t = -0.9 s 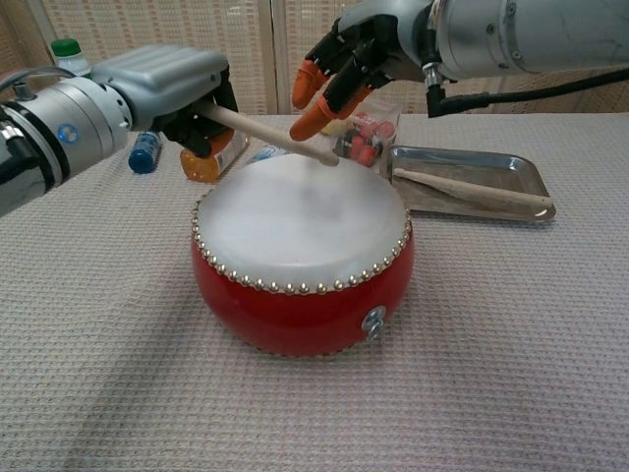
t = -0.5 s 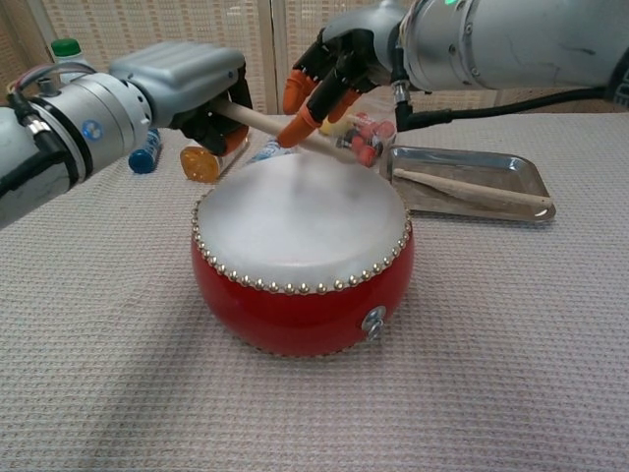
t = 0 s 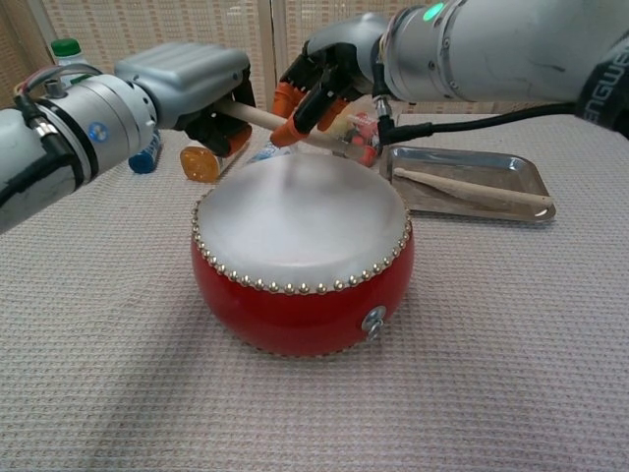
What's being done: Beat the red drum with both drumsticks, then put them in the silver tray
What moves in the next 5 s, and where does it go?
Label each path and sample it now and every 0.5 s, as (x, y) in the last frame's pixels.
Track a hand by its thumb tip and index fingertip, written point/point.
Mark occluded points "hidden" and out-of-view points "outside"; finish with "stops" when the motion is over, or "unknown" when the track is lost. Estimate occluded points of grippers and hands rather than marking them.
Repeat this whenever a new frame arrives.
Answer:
wooden drumstick: (268, 120) (269, 120) (269, 118) (269, 111) (267, 104) (265, 102) (266, 99) (288, 91) (339, 76) (432, 70) (491, 115)
left robot hand: (249, 130)/(250, 116) (251, 128)/(252, 116) (252, 126)/(252, 115) (254, 121)/(252, 112) (257, 123)/(240, 124) (250, 133)/(227, 135) (237, 143)/(217, 138) (214, 141)/(196, 136) (186, 132)/(166, 129) (154, 124)/(132, 120) (129, 124)/(107, 120)
right robot hand: (274, 142)/(278, 118) (277, 143)/(282, 119) (277, 141)/(284, 117) (274, 135)/(285, 111) (277, 124)/(289, 104) (282, 118)/(294, 100) (288, 116)/(301, 98) (308, 109)/(321, 92) (353, 96)/(367, 79) (438, 92)/(452, 76) (495, 131)/(506, 116)

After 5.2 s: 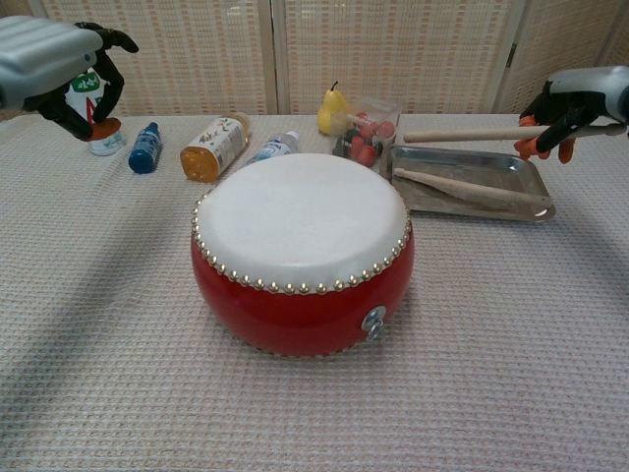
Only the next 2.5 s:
wooden drumstick: (515, 133) (513, 153) (493, 166) (474, 194) (479, 205) (479, 205)
left robot hand: (119, 124)/(97, 120) (109, 126)/(87, 122) (102, 124)/(80, 119) (100, 121)/(78, 117) (85, 110)/(61, 104) outside
right robot hand: (517, 147)/(528, 132) (522, 164)/(529, 150) (508, 176)/(511, 159) (501, 193)/(487, 147) (511, 149)/(496, 111) outside

